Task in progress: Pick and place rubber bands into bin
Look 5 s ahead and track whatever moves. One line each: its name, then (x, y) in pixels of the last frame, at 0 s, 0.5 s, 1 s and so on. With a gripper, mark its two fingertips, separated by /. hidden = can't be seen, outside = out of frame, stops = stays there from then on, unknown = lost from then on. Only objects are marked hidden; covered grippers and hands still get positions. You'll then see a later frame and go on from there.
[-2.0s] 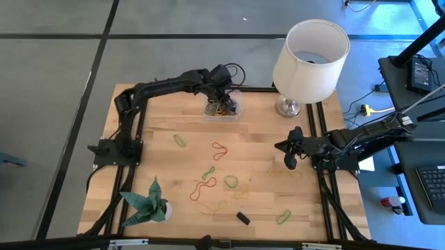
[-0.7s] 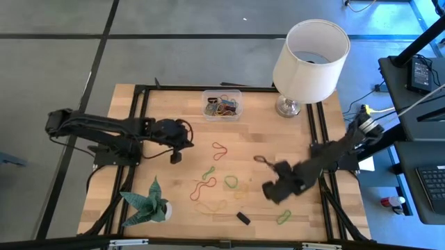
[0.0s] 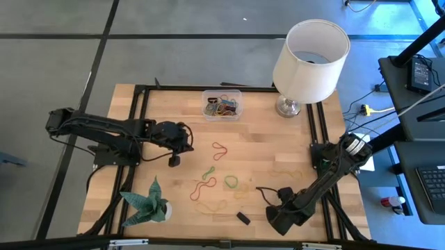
robot's left gripper: (194, 150)/(194, 150) (194, 151)/(194, 151) (196, 148)/(196, 148) (198, 144)/(198, 144) (199, 138)/(199, 138) (198, 139)/(198, 139) (198, 142)/(198, 143) (197, 139)/(197, 145) (213, 132)/(215, 138) (218, 141)/(220, 146) (216, 144)/(216, 144)
robot's right gripper: (284, 215)/(292, 213) (285, 214)/(285, 214) (258, 186)/(258, 186) (222, 130)/(222, 130) (221, 100)/(221, 100) (221, 103)/(225, 99) (229, 114)/(231, 111) (255, 159)/(255, 159) (276, 162)/(276, 161) (280, 159)/(280, 159) (281, 159)/(281, 159)

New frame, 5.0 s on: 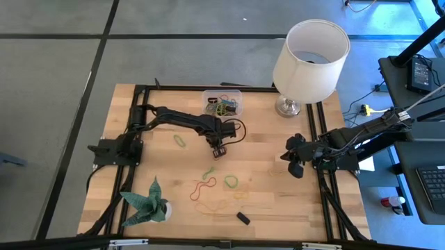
red rubber band: (220, 151) (222, 129) (221, 105) stops
robot's left gripper: (216, 144)/(216, 144) (221, 121)/(221, 121) (216, 92)/(216, 92) (210, 104)/(211, 106) (201, 97)/(204, 102) (181, 116)/(185, 119) (179, 125)/(183, 129) (181, 133)/(186, 135) (182, 138)/(187, 141) (186, 142)/(189, 147) (186, 146)/(189, 152)
robot's right gripper: (281, 159)/(281, 159) (278, 155)/(278, 155) (272, 147)/(272, 147) (270, 143)/(270, 143) (270, 142)/(271, 141) (270, 142)/(270, 141) (270, 142)/(270, 141) (270, 142)/(270, 142) (271, 154)/(271, 154) (288, 172)/(288, 170) (286, 174)/(286, 170)

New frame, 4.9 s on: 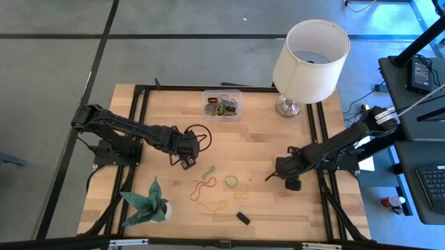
yellow rubber band: (286, 174) hidden hidden hidden (223, 108) stops
robot's left gripper: (186, 146)/(189, 151) (188, 148)/(189, 153) (189, 159)/(189, 163) (185, 151)/(186, 156) (182, 145)/(183, 149) (181, 145)/(182, 149) (175, 136)/(180, 143) (173, 132)/(179, 137) (177, 139)/(178, 140) (205, 124)/(205, 124) (192, 128)/(195, 129)
robot's right gripper: (286, 175)/(287, 169) (270, 171)/(270, 171) (241, 144)/(241, 144) (220, 107)/(220, 107) (229, 101)/(230, 100) (231, 103)/(236, 100) (242, 144)/(243, 142) (268, 170)/(269, 169) (277, 160)/(278, 160) (283, 159)/(283, 159) (283, 160)/(283, 160)

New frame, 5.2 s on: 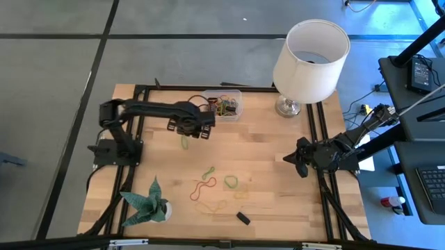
oval green rubber band: (184, 142) (184, 142) (184, 141) (187, 139) (192, 135) (198, 131) (202, 123) (207, 114) (211, 106) stops
robot's left gripper: (188, 133)/(193, 134) (180, 139)/(185, 140) (177, 143)/(180, 144) (175, 137)/(180, 138) (181, 142)/(184, 143) (192, 135)/(192, 135) (218, 97)/(218, 97) (213, 101)/(214, 101) (212, 96)/(216, 98) (237, 124)/(237, 124) (236, 149)/(236, 149)
robot's right gripper: (283, 160)/(283, 160) (283, 160)/(283, 160) (283, 161)/(283, 160) (283, 161)/(283, 160) (283, 161)/(283, 160) (283, 160)/(283, 160) (283, 160)/(283, 160) (282, 153)/(282, 153) (281, 150)/(281, 149) (281, 151)/(281, 151) (276, 157)/(276, 157)

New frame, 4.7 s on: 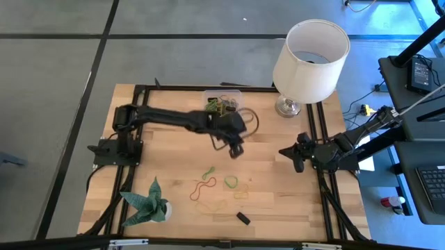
round green rubber band: (231, 182) (231, 182) (231, 182) hidden hidden hidden hidden hidden hidden hidden (233, 106)
robot's left gripper: (243, 141)/(243, 141) (225, 146)/(225, 146) (197, 146)/(197, 146) (190, 150)/(190, 150) (189, 153)/(189, 153) (189, 152)/(189, 152) (191, 146)/(191, 146) (191, 136)/(191, 136) (191, 132)/(191, 132) (191, 133)/(191, 134) (191, 136)/(192, 139)
robot's right gripper: (279, 152)/(279, 152) (271, 159)/(271, 159) (250, 170)/(251, 169) (230, 181)/(232, 176) (235, 179)/(236, 176) (236, 178)/(236, 178) (232, 143)/(232, 143) (224, 106)/(224, 106) (232, 105)/(232, 104) (234, 107)/(237, 103) (227, 127)/(227, 127)

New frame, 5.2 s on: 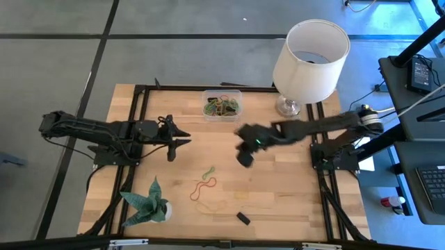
long red rubber band: (202, 188) (202, 188) (202, 188) (202, 188) (208, 176) (216, 155) (221, 122) (222, 106) stops
robot's left gripper: (191, 136)/(192, 140) (195, 144)/(196, 148) (194, 172)/(196, 177) (196, 185)/(198, 189) (196, 185)/(196, 185) (214, 160)/(214, 160) (225, 110)/(225, 110) (217, 98)/(217, 98) (213, 105)/(214, 107) (220, 94)/(222, 98) (232, 141)/(232, 142)
robot's right gripper: (234, 145)/(234, 145) (259, 160)/(259, 160) (271, 163)/(271, 163) (275, 165)/(275, 165) (276, 166)/(276, 165) (275, 164)/(275, 164) (274, 157)/(274, 157) (273, 142)/(273, 142) (273, 138)/(274, 137) (273, 137)/(274, 137) (272, 150)/(272, 150)

